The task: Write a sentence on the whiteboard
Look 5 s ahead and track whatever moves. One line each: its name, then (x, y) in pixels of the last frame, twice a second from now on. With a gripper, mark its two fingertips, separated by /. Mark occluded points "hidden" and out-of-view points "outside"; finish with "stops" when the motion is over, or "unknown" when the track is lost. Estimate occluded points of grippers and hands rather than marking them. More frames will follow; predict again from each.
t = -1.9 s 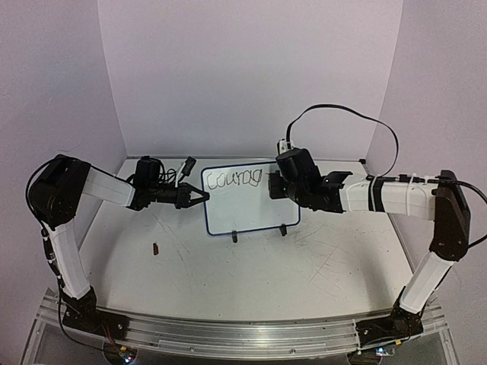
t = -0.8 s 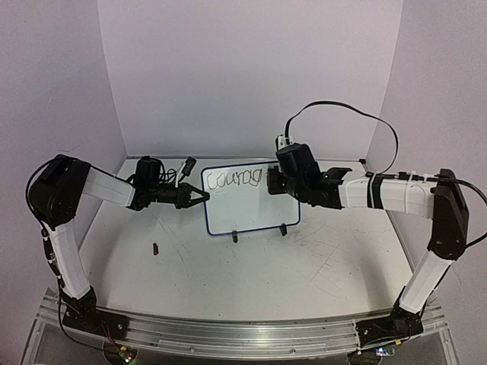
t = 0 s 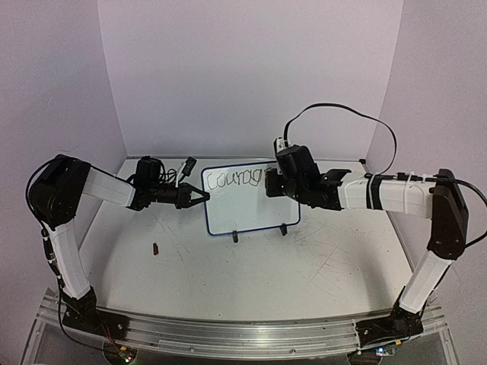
whiteboard marker: (270, 173) (272, 181) (268, 185) (259, 190) (240, 198) (228, 202) (221, 204) (218, 202) (217, 203) (222, 207) (221, 202)
right gripper: (271, 171)/(267, 175) (272, 179)/(269, 183) (269, 182)/(265, 187) (260, 188)/(257, 192) (240, 196)/(237, 200) (228, 200)/(225, 204) (221, 201)/(218, 205) (218, 200)/(215, 204) (217, 201)/(214, 205) (222, 205)/(219, 208) (221, 200)/(218, 204)

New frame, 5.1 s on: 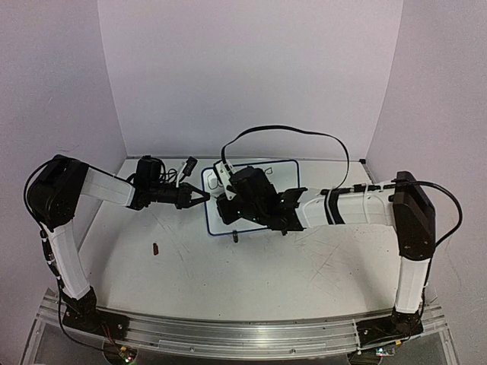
whiteboard marker: (220, 200) (221, 204) (221, 206) (221, 208) (221, 210) (223, 212) (223, 212) (223, 211) (223, 210) (224, 207) (226, 206)
right gripper: (220, 198)/(217, 202) (221, 202)/(218, 206) (221, 204)/(218, 208) (221, 206)/(218, 210) (221, 208)/(218, 212) (223, 211)/(220, 214) (223, 211)/(220, 214) (223, 210)/(220, 213) (223, 209)/(220, 212) (224, 206)/(221, 210) (225, 205)/(222, 208)

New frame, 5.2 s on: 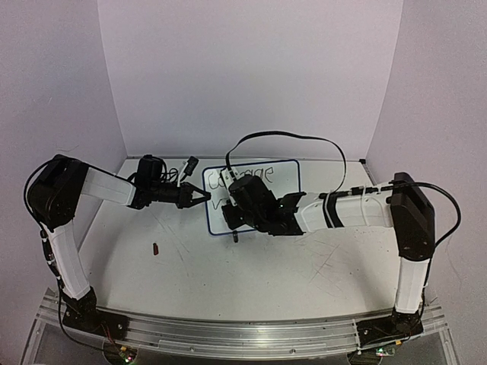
whiteboard marker: (226, 206) (228, 208) (230, 210) (231, 210) (231, 209) (231, 208) (231, 206) (235, 199) stops
right gripper: (226, 205)/(223, 208) (228, 207)/(225, 210) (230, 209)/(226, 213) (230, 209)/(227, 212) (230, 207)/(227, 211) (230, 206)/(227, 210) (230, 205)/(227, 209) (235, 198)/(232, 202) stops

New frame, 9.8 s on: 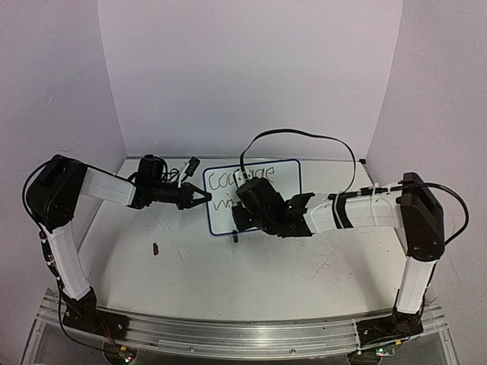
whiteboard marker: (237, 206) (237, 203) (238, 204) (240, 206) (243, 206) (250, 197) (247, 199) (246, 201) (244, 200) (244, 204) (246, 206)
right gripper: (236, 205)/(233, 208) (236, 201)/(233, 205) (238, 202)/(235, 206) (240, 204)/(237, 208) (243, 204)/(240, 208) (250, 196)/(247, 199) (247, 198)/(244, 202) (246, 199)/(243, 203) (243, 198)/(240, 202) (244, 202)/(241, 206) (246, 205)/(243, 208)

